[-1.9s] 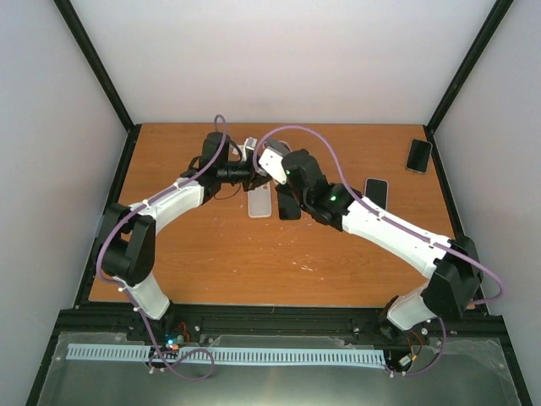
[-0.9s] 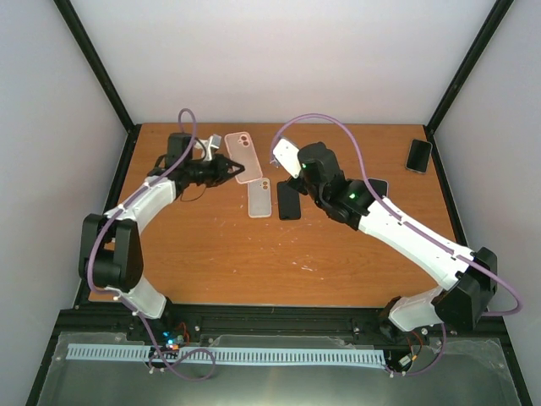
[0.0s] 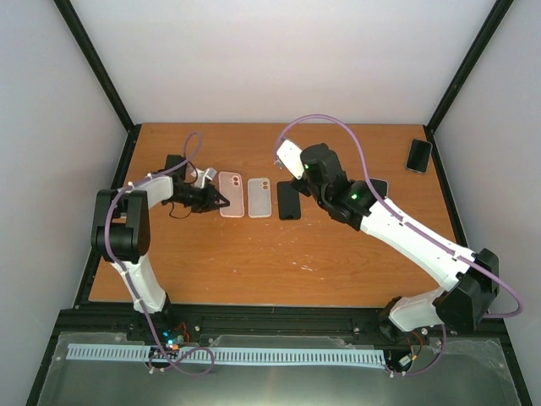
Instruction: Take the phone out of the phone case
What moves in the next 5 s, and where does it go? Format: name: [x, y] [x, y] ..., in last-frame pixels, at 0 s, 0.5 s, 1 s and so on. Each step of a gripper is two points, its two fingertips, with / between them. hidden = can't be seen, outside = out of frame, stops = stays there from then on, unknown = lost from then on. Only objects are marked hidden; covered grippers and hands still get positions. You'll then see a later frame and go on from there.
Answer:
black phone: hidden hidden hidden hidden [297, 146] [288, 142] [272, 146] [267, 149] [265, 155] [263, 158] [262, 161]
robot's left gripper: [227, 205]/[228, 204] [227, 208]/[229, 207] [222, 209]/[229, 205] [210, 204]/[225, 198] [210, 156]/[227, 148] [225, 135]/[231, 122] [247, 143]/[251, 130] [251, 150]/[253, 140] [255, 147]/[256, 145] [255, 149]/[255, 147] [254, 150]/[254, 150]
robot's right gripper: [300, 157]/[301, 156] [301, 158]/[302, 156] [301, 158]/[303, 156] [302, 157]/[304, 155] [303, 150]/[304, 149] [288, 154]/[289, 152] [271, 164]/[271, 163] [266, 168]/[267, 167] [265, 176]/[265, 173] [268, 190]/[277, 165] [266, 202]/[281, 168]

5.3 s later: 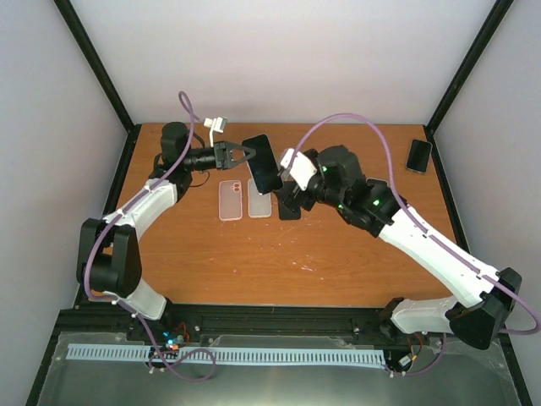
black phone: [263, 164] [265, 169] [271, 172] [271, 171] [280, 167] [309, 176] [315, 185] [314, 193] [314, 196] stops
robot's left gripper: [254, 153]/[255, 152] [258, 157]/[258, 157] [264, 159]/[264, 159] [265, 158]/[264, 158] [267, 156]/[267, 158] [264, 146]/[270, 150] [261, 149]/[270, 152] stops
robot's right gripper: [274, 191]/[295, 159] [281, 180]/[295, 168] [277, 179]/[283, 175] [279, 175]/[284, 173] [286, 173]/[287, 172] [313, 180]/[314, 180] [323, 196]/[324, 196] [317, 196]/[318, 196] [318, 198]/[318, 199] [316, 196]/[322, 200] [317, 189]/[332, 196]

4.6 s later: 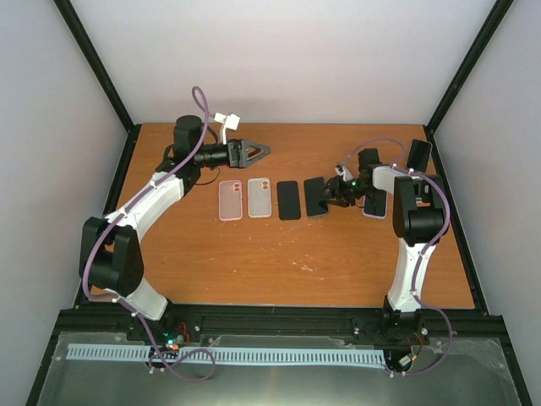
phone in lavender case: [375, 198] [375, 198] [375, 198] [375, 198] [375, 198] [375, 198] [375, 198] [377, 175] [346, 147] [327, 142] [323, 145]
robot's left gripper: [261, 150]/[270, 151] [260, 149]/[269, 150] [257, 148]/[267, 150] [257, 148]/[266, 150] [256, 148]/[266, 151] [256, 148]/[265, 150] [255, 147]/[265, 149] [253, 153]/[265, 154] [264, 160]/[274, 161] [289, 161]/[297, 164] [307, 166]/[314, 169]
robot's right gripper: [316, 196]/[323, 201] [318, 185]/[336, 193] [337, 178]/[363, 180] [355, 188]/[385, 191] [361, 199]/[389, 204] [359, 200]/[387, 206] [363, 199]/[385, 204] [364, 176]/[386, 183] [333, 147]/[354, 155] [314, 143]/[336, 150] [308, 145]/[330, 153]

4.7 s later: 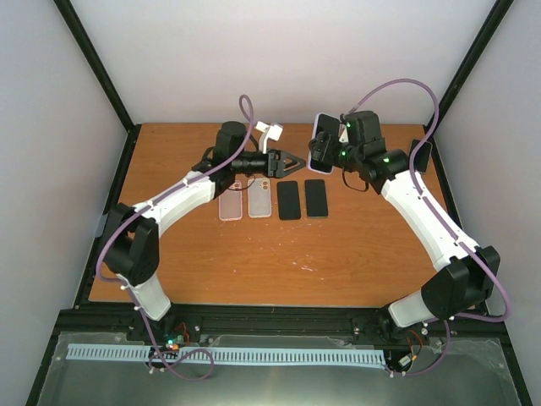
phone in lavender case: [324, 144] [322, 145] [320, 147] [312, 149] [309, 149] [307, 151] stops
robot's left gripper: [298, 162]/[306, 164] [311, 168]/[316, 170] [311, 169]/[313, 170] [299, 171]/[300, 171] [293, 172]/[292, 173] [294, 176]/[294, 177] [294, 177]/[294, 178] [288, 173]/[288, 176] [287, 174]/[286, 176] stops
robot's right gripper: [311, 144]/[333, 152] [307, 146]/[329, 153] [307, 148]/[331, 156] [310, 142]/[334, 144] [313, 144]/[322, 143] [312, 141]/[316, 142] stops

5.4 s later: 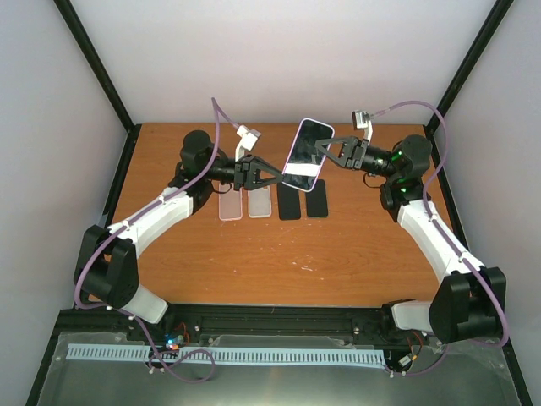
phone in lavender case: [308, 155] [309, 154] [309, 155] [309, 157] [308, 159] [307, 160] [307, 160] [308, 158] [304, 161] [296, 168] [290, 173]
robot's right gripper: [316, 143]/[316, 144] [318, 143]/[317, 144] [319, 144]/[318, 144] [318, 146]/[317, 146] [316, 148]/[315, 148] [315, 149]/[314, 149] [315, 149]/[314, 149] [316, 146]/[315, 146] [310, 149]/[310, 149] [300, 158]/[300, 157] [293, 164]/[293, 163]

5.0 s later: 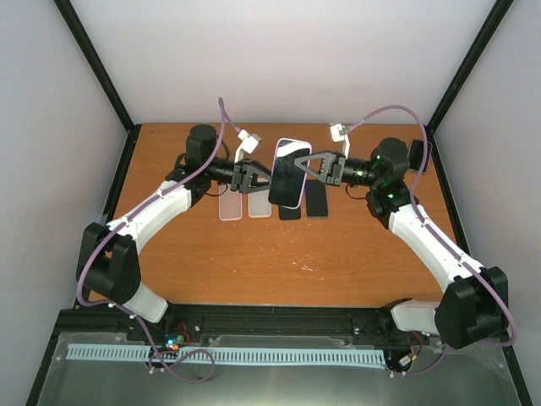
phone in lavender case: [290, 173] [288, 174] [291, 171] [287, 169] [282, 167] stops
robot's left gripper: [281, 181]/[279, 184] [281, 184]/[279, 185] [281, 183]/[280, 184] [277, 172]/[277, 171] [274, 175]/[275, 173] [275, 178]/[276, 176] [276, 177]/[277, 175] [275, 175]/[276, 173] [274, 172]/[275, 170] stops
robot's right gripper: [293, 164]/[293, 164] [290, 164]/[290, 163] [288, 165]/[289, 165] [295, 149]/[305, 144] [282, 164]/[298, 148] [277, 187]/[287, 170] [273, 184]/[282, 168] [275, 177]/[283, 161] [276, 171]/[279, 164] [279, 168]/[280, 166] [282, 167]/[283, 165]

